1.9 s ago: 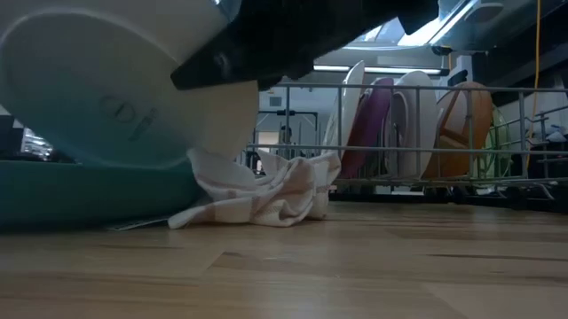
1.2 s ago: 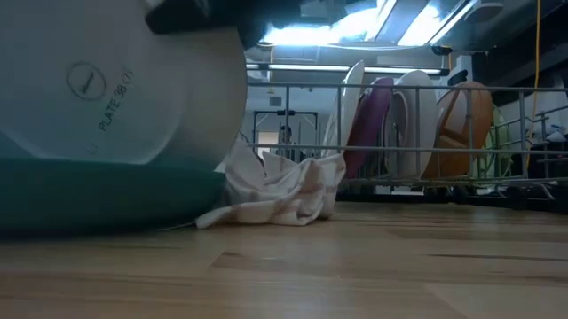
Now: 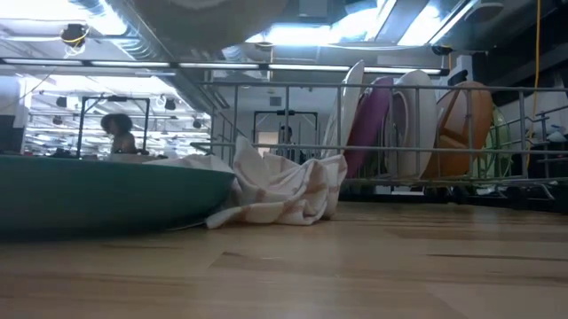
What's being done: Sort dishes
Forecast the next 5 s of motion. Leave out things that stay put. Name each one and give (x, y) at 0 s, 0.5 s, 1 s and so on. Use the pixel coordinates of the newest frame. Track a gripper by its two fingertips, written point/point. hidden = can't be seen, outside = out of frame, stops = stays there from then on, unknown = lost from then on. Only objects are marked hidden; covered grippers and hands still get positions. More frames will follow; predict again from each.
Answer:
white plate: (211, 4) (261, 30) (310, 55) (310, 56) (300, 66) (306, 68) (306, 70) (305, 73) (302, 74) stops
robot's left gripper: outside (150, 37)/(150, 37) (184, 103)/(184, 103) (183, 105)/(183, 105) stops
robot's right gripper: outside outside (307, 21)/(309, 22) (301, 17)/(303, 19) (287, 31)/(289, 33) (297, 34)/(299, 36) (298, 37)/(300, 39) (296, 43)/(298, 44) (296, 41)/(298, 43) (290, 39)/(292, 40) (289, 37)/(291, 38)

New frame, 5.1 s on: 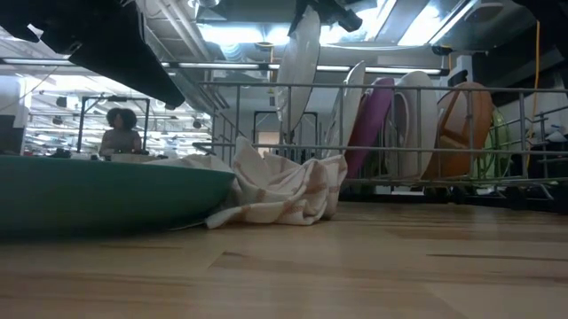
white plate: (298, 72) (298, 82) (298, 92) (297, 103) (300, 107) (303, 109) (303, 114) stops
robot's right gripper: (289, 37)/(291, 39) (287, 47)/(289, 48) (286, 56)/(289, 57) (287, 71)/(294, 74) (288, 76)/(298, 82) (291, 80)/(303, 87) (296, 87)/(307, 94) (295, 86)/(307, 93) (291, 98)/(309, 105) (293, 88)/(309, 100) (300, 94)/(316, 103)

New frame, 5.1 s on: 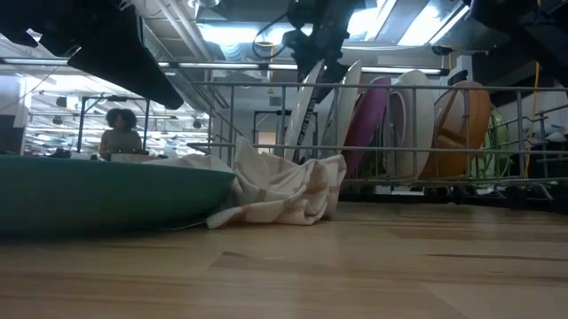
teal plate: (83, 195) (83, 195) (83, 195) (83, 195) (83, 195) (76, 197) (77, 143) (81, 98) (95, 90) (108, 83) (118, 82)
robot's left gripper: (178, 107)/(178, 107) (178, 107)/(178, 107) (99, 141)/(99, 141) outside outside outside outside outside outside outside outside
robot's right gripper: (300, 95)/(317, 103) (302, 68)/(317, 78) outside/(302, 5) outside outside/(338, 14) (329, 3)/(311, 33) outside/(299, 24) outside outside/(183, 10) (207, 3)/(188, 28) (195, 23)/(194, 25)

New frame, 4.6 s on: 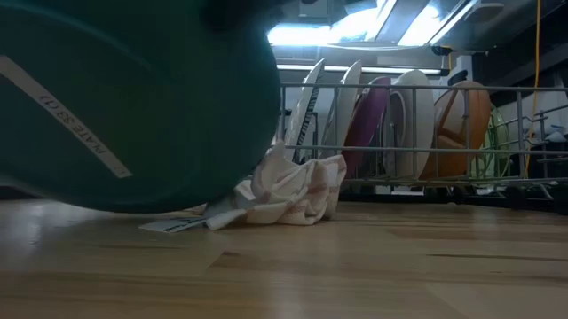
teal plate: (111, 82) (119, 82) (132, 69) (152, 17) (200, 14) (249, 10) (294, 43) (301, 80) (293, 92) (293, 95) (292, 99)
robot's left gripper: outside outside outside outside outside outside outside (189, 43)/(190, 43) (200, 65)/(201, 66) (198, 67)/(199, 68) (196, 69)/(198, 70)
robot's right gripper: (204, 23)/(189, 41) (190, 12)/(188, 15) (202, 13)/(200, 17) outside outside outside (293, 3)/(294, 4) (302, 37)/(302, 38) (292, 53)/(293, 54) (293, 56)/(294, 58) (291, 51)/(291, 52)

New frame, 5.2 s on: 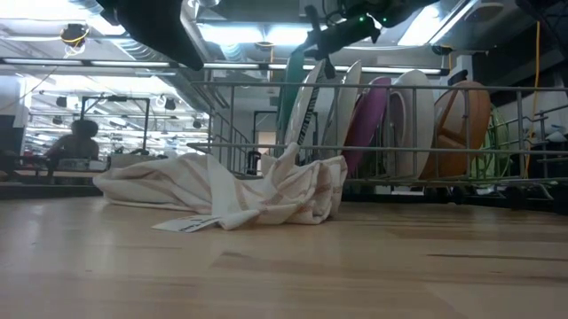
teal plate: (292, 100) (296, 108) (301, 116) (304, 121) (309, 127) (312, 131) stops
robot's left gripper: (196, 69)/(198, 70) (195, 68)/(196, 69) (197, 67)/(199, 68) (197, 67)/(199, 68) (197, 67)/(199, 68) (197, 67)/(198, 68) (197, 67)/(198, 69) (197, 68)/(198, 69) (197, 67)/(198, 69) (199, 60)/(200, 61) (201, 47)/(202, 47)
robot's right gripper: (291, 54)/(292, 55) (295, 66)/(296, 67) (302, 78)/(302, 79) (304, 84)/(310, 90) (311, 91)/(320, 98) (319, 98)/(330, 104) (322, 96)/(332, 101) (316, 93)/(326, 100) (315, 93)/(325, 100) (320, 97)/(330, 103) (320, 96)/(330, 102)

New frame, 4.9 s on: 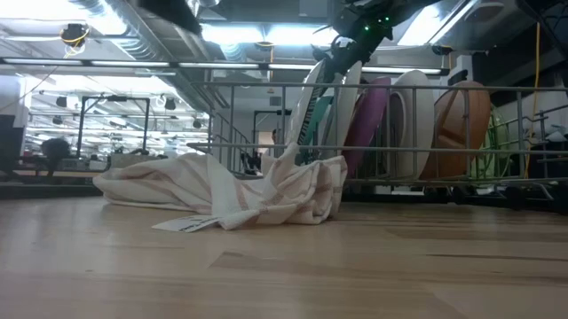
robot's left gripper: (196, 30)/(197, 31) (233, 95)/(232, 94) (190, 37)/(187, 35) (164, 68)/(161, 66) (164, 63)/(162, 61) (159, 41)/(156, 40) (157, 74)/(154, 73) (129, 148)/(126, 148) (127, 153)/(125, 153) stops
robot's right gripper: (320, 97)/(330, 103) (319, 96)/(329, 103) (318, 96)/(328, 103) (318, 96)/(328, 102) (317, 95)/(327, 102) (317, 95)/(327, 102) (317, 95)/(327, 102) (317, 95)/(327, 102) (318, 95)/(328, 102) (309, 88)/(326, 98) (317, 79)/(338, 88)

